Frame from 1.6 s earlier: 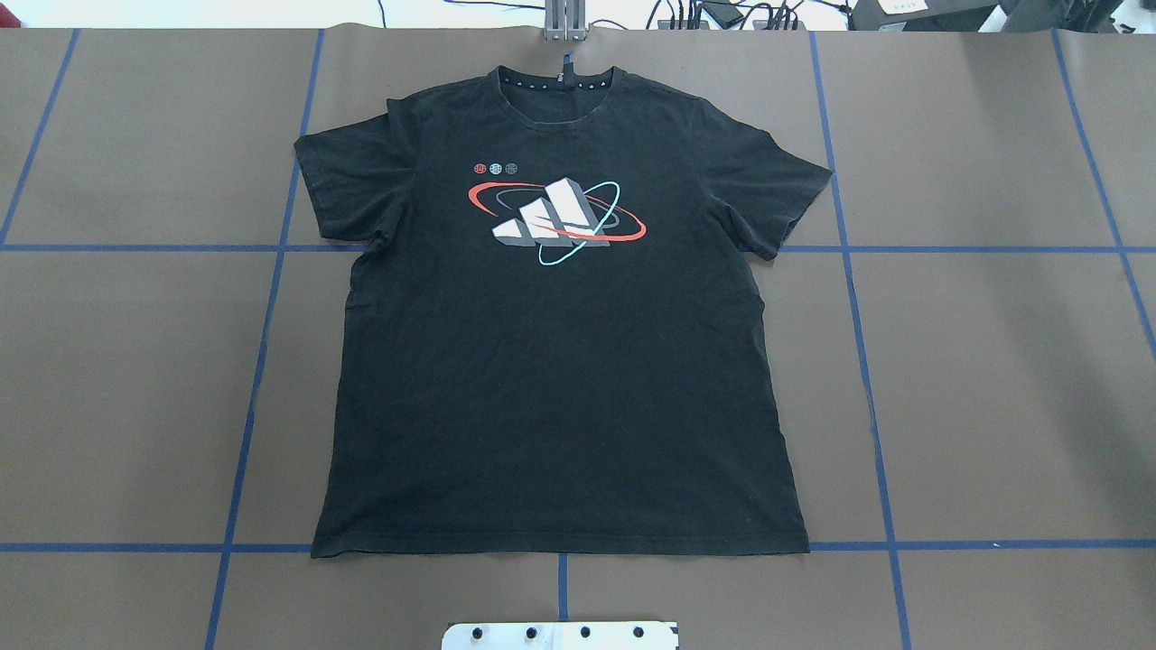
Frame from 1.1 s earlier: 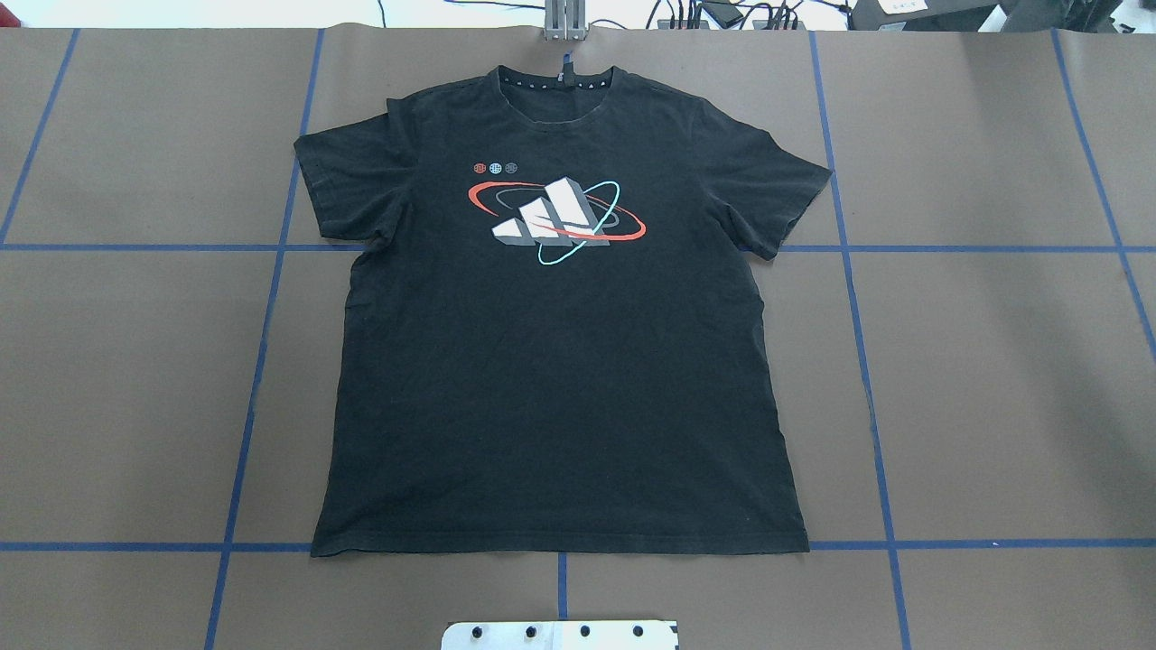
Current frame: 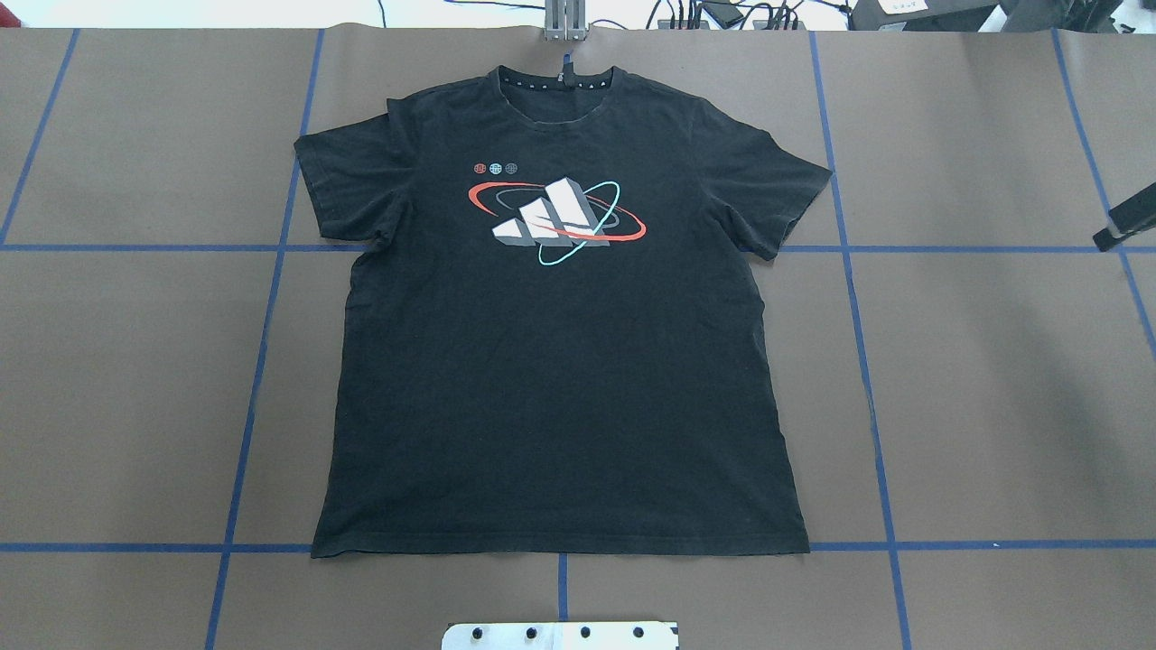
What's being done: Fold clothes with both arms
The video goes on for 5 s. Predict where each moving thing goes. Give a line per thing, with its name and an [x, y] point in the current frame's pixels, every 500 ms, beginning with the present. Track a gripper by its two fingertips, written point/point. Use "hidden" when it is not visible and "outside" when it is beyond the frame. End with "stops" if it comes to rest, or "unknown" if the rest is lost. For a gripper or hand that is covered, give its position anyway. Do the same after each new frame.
robot's left gripper: outside outside outside outside outside outside outside outside outside outside outside/[44, 124]
robot's right gripper: [1092, 242]/[1152, 234] [913, 163]/[970, 164] [824, 161]/[878, 172] [808, 165]/[856, 176] [808, 171]/[849, 181] [820, 175]/[823, 176] [794, 150]/[794, 150] [707, 152]/[707, 152] [659, 144]/[659, 144] [620, 146]/[650, 161] [604, 131]/[657, 164]

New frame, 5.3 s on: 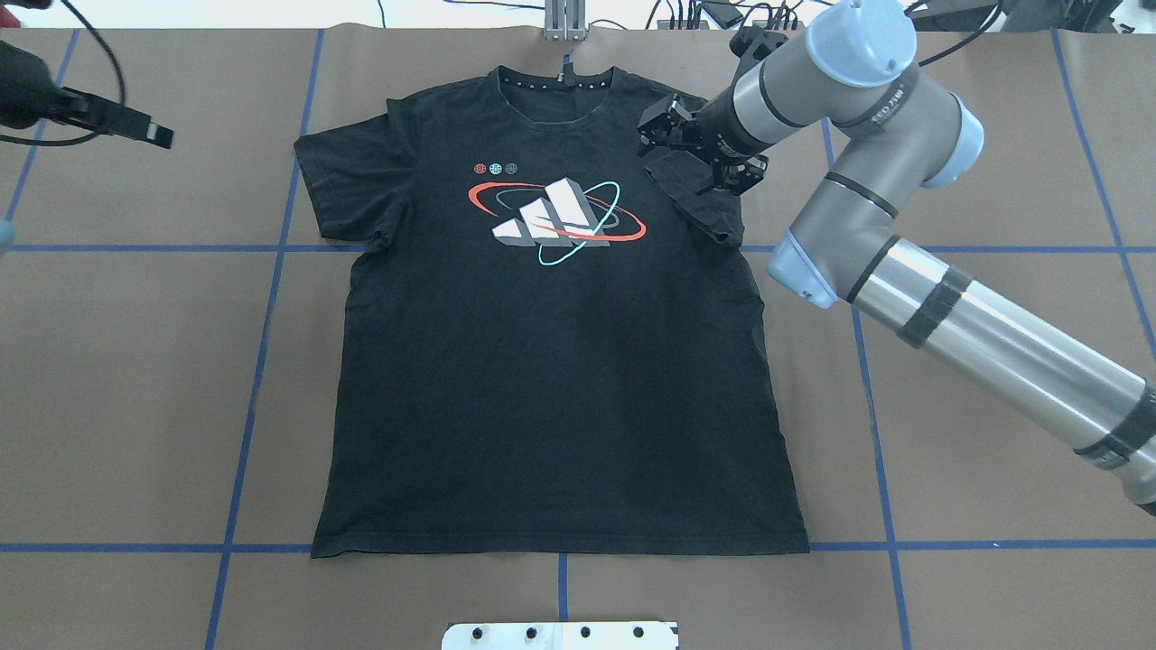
robot's left gripper: [120, 128]/[174, 141] [240, 129]/[285, 146] [270, 133]/[309, 148] [276, 135]/[309, 148] [284, 135]/[314, 145] [294, 136]/[313, 143] [313, 128]/[313, 128] [357, 111]/[357, 111] [465, 126]/[465, 126] [459, 129]/[486, 127] [382, 179]/[436, 171]
robot's right gripper: [642, 155]/[696, 190] [675, 175]/[728, 211] [682, 185]/[736, 221] [672, 200]/[726, 233] [670, 202]/[724, 234] [670, 204]/[723, 236] [668, 207]/[721, 238] [670, 206]/[722, 237] [671, 208]/[723, 239] [671, 207]/[724, 240] [677, 257]/[730, 299]

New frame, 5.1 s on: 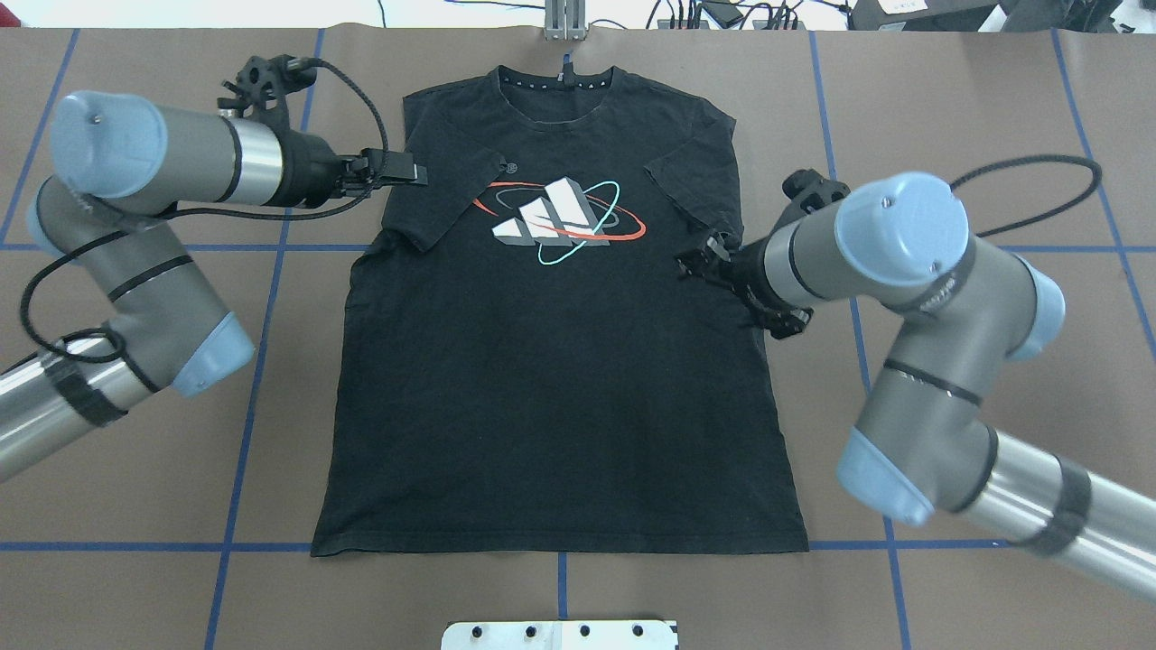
robot's left gripper: [373, 192]/[426, 182] [343, 258]/[395, 243] [372, 303]/[423, 284] [375, 310]/[426, 289] [373, 311]/[424, 290] [372, 321]/[422, 296] [376, 405]/[429, 369] [372, 427]/[427, 390] [370, 431]/[426, 394] [365, 433]/[421, 397] [357, 438]/[415, 401]
robot's right gripper: [686, 281]/[741, 323] [757, 431]/[821, 468] [767, 512]/[825, 545] [770, 523]/[819, 552] [781, 527]/[807, 542] [804, 534]/[804, 534] [812, 537]/[812, 537] [796, 535]/[826, 552] [784, 534]/[833, 560] [796, 542]/[815, 553] [802, 545]/[803, 545]

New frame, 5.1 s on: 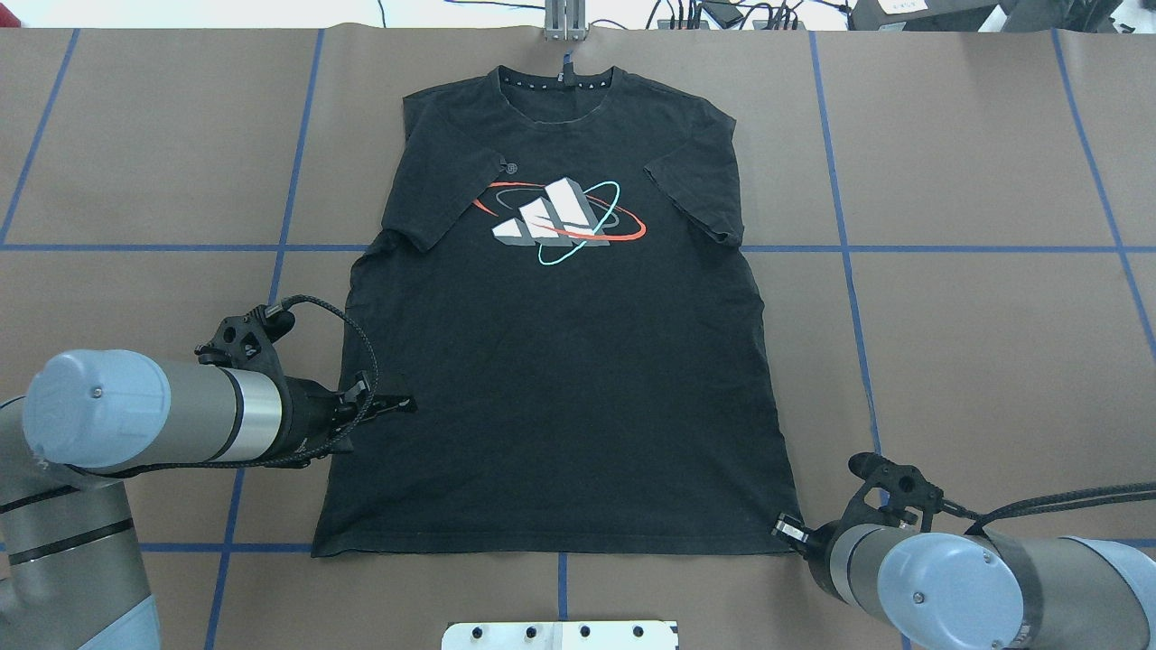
black printed T-shirt: [558, 329] [558, 329] [558, 329] [558, 329] [558, 329] [558, 329] [558, 329] [565, 348] [571, 366] [572, 353] [569, 275]
robot's left gripper: [355, 442]/[413, 405] [330, 493]/[392, 454] [275, 543]/[341, 502] [284, 565]/[344, 524] [293, 565]/[342, 532] [301, 563]/[344, 534] [317, 553]/[334, 542] [329, 546]/[330, 546] [307, 555]/[308, 554] [321, 443]/[322, 442] [328, 301]/[329, 300]
robot's right gripper: [802, 545]/[803, 545] [810, 540]/[810, 540] [812, 541]/[812, 541] [811, 542]/[811, 543] [811, 543]/[811, 543] [811, 543]/[811, 543] [812, 543]/[812, 543] [813, 542]/[813, 542] [862, 557]/[863, 557] [867, 470]/[867, 470] [815, 309]/[816, 309]

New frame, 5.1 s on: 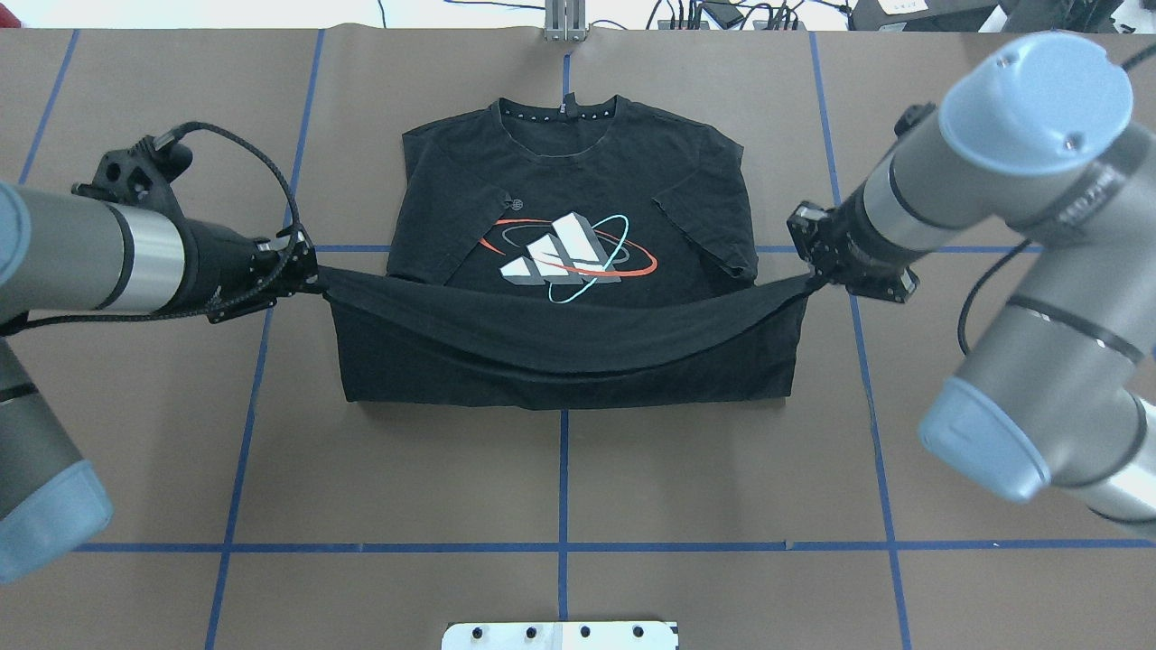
black printed T-shirt: [569, 264] [569, 250] [565, 236] [565, 231] [565, 225] stops
robot's left gripper: [325, 284]/[325, 283] [330, 190]/[331, 190] [341, 157]/[341, 156] [362, 142]/[362, 141] [374, 125]/[375, 124] [366, 128]/[367, 127] [349, 136]/[382, 111] stops
robot's right gripper: [814, 285]/[815, 285] [811, 172]/[812, 172] [787, 148]/[787, 148] [783, 159]/[784, 159] [783, 164]/[784, 164] [776, 158]/[777, 159] [758, 145]/[779, 158] [760, 204]/[790, 227] [751, 291]/[785, 317] [743, 308]/[776, 333] [734, 304]/[763, 328]

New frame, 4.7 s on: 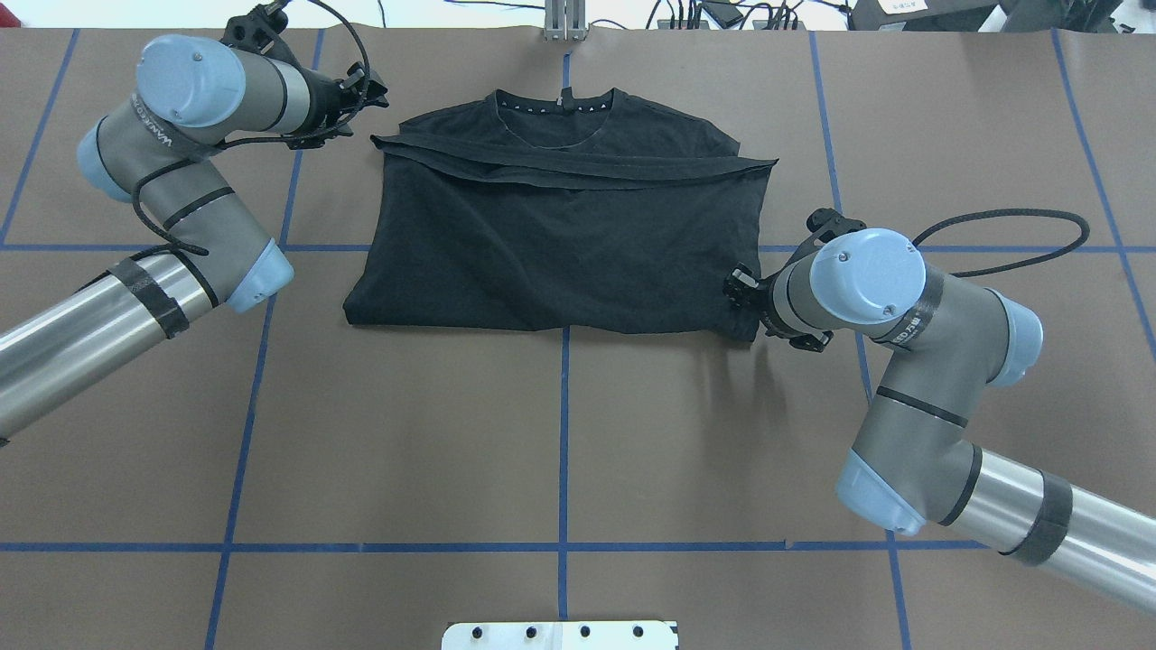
black printed T-shirt: [562, 220] [562, 220] [562, 221] [565, 224] [617, 315] [670, 407] [681, 426] stops
robot's left gripper: [350, 129]/[383, 103] [349, 129]/[382, 103] [349, 129]/[382, 103] [349, 125]/[382, 99] [364, 120]/[398, 92] [359, 181]/[396, 152] [401, 305]/[441, 277] [414, 358]/[449, 337] [421, 368]/[444, 355] [434, 364]/[435, 363] [425, 349]/[426, 349]
robot's right gripper: [738, 306]/[770, 330] [735, 305]/[763, 328] [747, 317]/[749, 318] [758, 325]/[759, 326] [785, 485]/[786, 486] outside outside stops

